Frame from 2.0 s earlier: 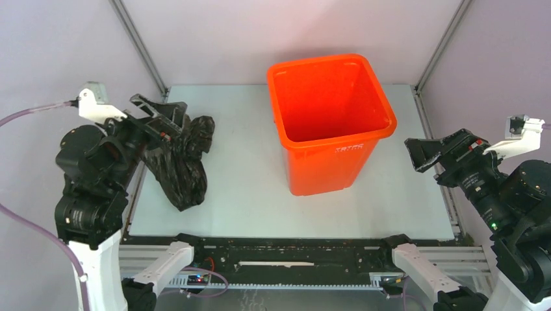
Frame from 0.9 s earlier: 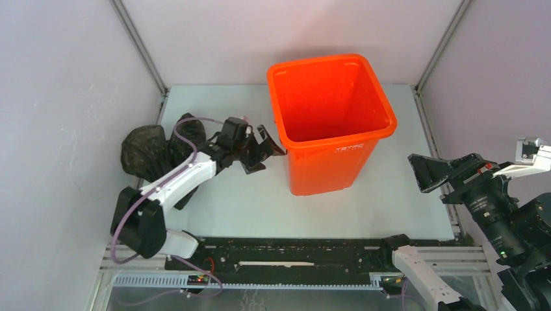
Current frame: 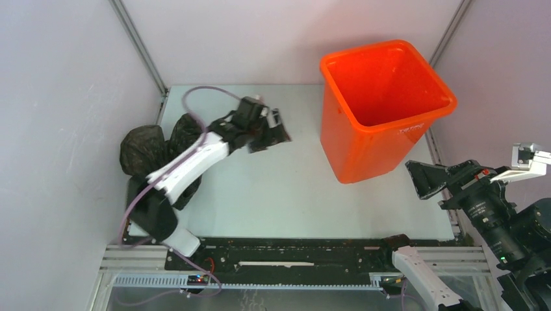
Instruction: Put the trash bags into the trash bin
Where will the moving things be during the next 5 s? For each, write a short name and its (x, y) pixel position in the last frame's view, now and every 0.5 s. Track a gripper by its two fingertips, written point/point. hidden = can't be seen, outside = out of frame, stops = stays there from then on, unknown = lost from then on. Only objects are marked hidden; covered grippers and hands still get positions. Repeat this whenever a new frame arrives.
black trash bag: (167, 159) (167, 159) (170, 159) (180, 161) (206, 145) (223, 96) (246, 101) (265, 105) (269, 107) (258, 88) (246, 100)
robot's left gripper: (266, 147)/(288, 138) (153, 190)/(168, 167) (169, 199)/(178, 176) (201, 186)/(202, 184) (230, 160)/(230, 160) (243, 110)/(243, 110) (262, 117)/(262, 117) (281, 122)/(281, 122) (275, 126)/(275, 126) (226, 59)/(234, 60) (232, 149)/(255, 152)
robot's right gripper: (409, 157)/(434, 162) (381, 153)/(404, 156) (378, 159)/(398, 163) (360, 159)/(377, 164) (329, 177)/(345, 174) (311, 157)/(333, 153) (309, 92)/(330, 96) (266, 62)/(285, 67) (266, 56)/(266, 56) outside (264, 95)/(264, 95)

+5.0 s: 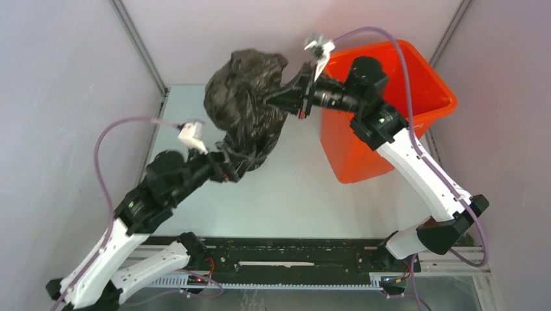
black trash bag: (245, 107) (259, 160) (268, 163) (259, 133) (261, 118) (262, 147) (262, 171) (265, 176) (266, 176) (263, 175) (259, 173)
robot's left gripper: (232, 154)/(253, 157) (238, 167)/(239, 154) (266, 155)/(269, 140) (248, 79)/(248, 79) (262, 55)/(262, 55) (245, 149)/(245, 149) (244, 173)/(244, 173) stops
robot's right gripper: (263, 104)/(263, 104) (286, 160)/(286, 160) (293, 153)/(293, 153) (287, 112)/(287, 112) (286, 118)/(300, 105) (311, 145)/(332, 138) (286, 131)/(311, 129) (285, 165)/(312, 160) (292, 157)/(319, 155) (286, 159)/(311, 161) (280, 159)/(284, 159)

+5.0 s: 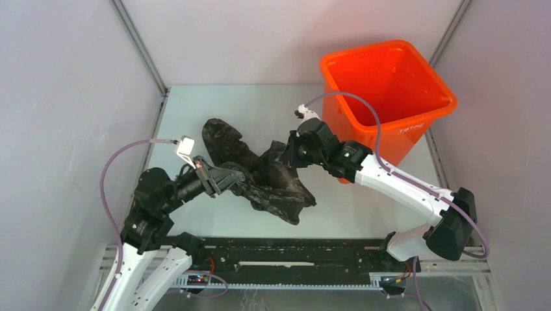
black trash bag: (258, 173) (275, 150) (291, 133) (294, 143) (298, 146) (297, 143) (292, 146) (259, 144) (215, 103) (240, 129) (264, 155)
robot's left gripper: (244, 171)/(244, 171) (256, 172)/(259, 173) (245, 183)/(258, 180) (261, 193)/(267, 169) (274, 176)/(291, 169) (269, 176)/(285, 170) (281, 170)/(281, 170) (205, 128)/(205, 128) (138, 98)/(138, 98) (216, 163)/(216, 163) (221, 114)/(221, 114)
robot's right gripper: (281, 158)/(282, 158) (297, 94)/(297, 94) (301, 89)/(301, 89) (307, 84)/(307, 84) (314, 78)/(314, 78) (315, 77)/(315, 77) (316, 79)/(316, 79) (278, 117)/(278, 117) (308, 85)/(308, 85) (286, 162)/(286, 162) (290, 131)/(290, 131)

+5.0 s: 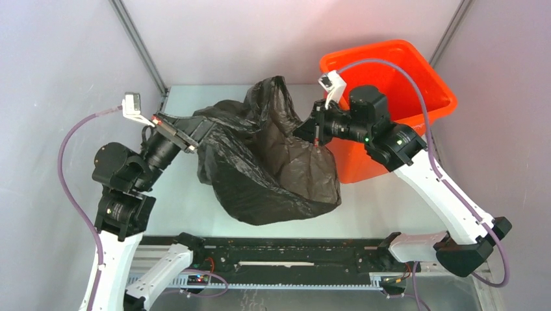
black trash bag: (266, 157) (271, 152) (280, 164) (289, 156) (312, 138) (342, 118) (358, 114) (367, 123) (376, 136) (388, 149) (383, 143)
robot's left gripper: (220, 112)/(220, 112) (264, 80)/(264, 80) (298, 85)/(298, 85) (313, 81)/(313, 81) (260, 109)/(278, 109) (237, 184)/(254, 181) (299, 178)/(308, 178) (283, 134)/(283, 134) (255, 150)/(268, 147) (285, 190)/(293, 191) (291, 176)/(296, 177)
robot's right gripper: (293, 132)/(293, 132) (297, 125)/(297, 125) (307, 120)/(312, 127) (300, 134)/(311, 136) (338, 98)/(338, 98) (356, 63)/(356, 63) (365, 61)/(365, 61) (385, 60)/(385, 60) (417, 54)/(417, 54) (416, 42)/(416, 42) (389, 17)/(389, 17)

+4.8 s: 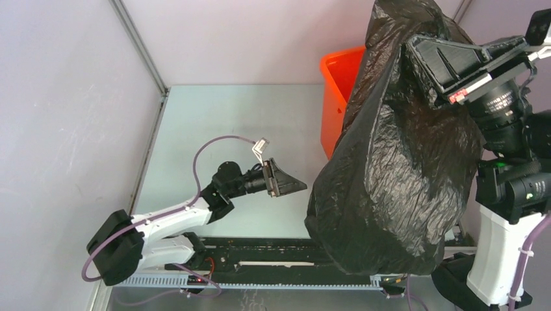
black trash bag: (396, 150) (362, 130) (346, 93) (341, 74) (348, 62) (373, 60) (396, 69) (412, 72) (421, 78) (417, 92) (417, 100)
robot's left gripper: (301, 185)/(305, 185) (272, 169)/(281, 172) (295, 180)/(308, 198) (256, 146)/(282, 156) (275, 106)/(303, 119) (304, 25)/(304, 25) (371, 7)/(371, 7) (376, 14)/(376, 14) (352, 42)/(361, 35) (280, 114)/(288, 123) (305, 166)/(317, 169)
robot's right gripper: (409, 32)/(409, 32) (347, 3)/(347, 3) outside outside outside outside (478, 10)/(478, 10) outside outside outside outside

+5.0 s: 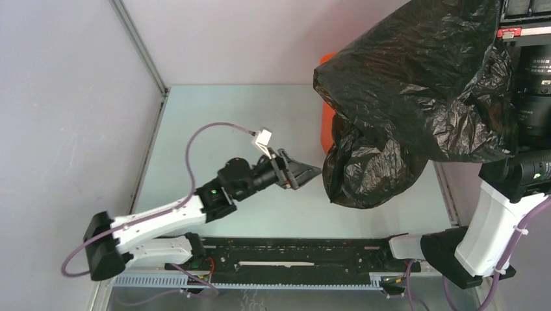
black trash bag: (417, 101) (421, 105) (422, 92) (423, 77) (431, 77) (431, 69) (413, 61) (404, 67) (401, 74) (365, 79) (342, 85)
orange plastic trash bin: (384, 109) (384, 109) (384, 109) (384, 109) (384, 109) (384, 109) (384, 109) (384, 110) (381, 112) (351, 111) (334, 115)
robot's left gripper: (308, 167)/(320, 169) (335, 171)/(340, 171) (313, 148)/(313, 148) (337, 61)/(337, 61) (380, 55)/(380, 55) (333, 70)/(359, 72) (306, 79)/(331, 72) (332, 110)/(349, 98) (337, 104)/(345, 96) (297, 107)/(305, 99) (281, 117)/(289, 110)
robot's right gripper: outside outside outside outside outside outside outside (395, 25)/(395, 25) (403, 27)/(403, 27) (354, 41)/(354, 41) (335, 49)/(335, 49)

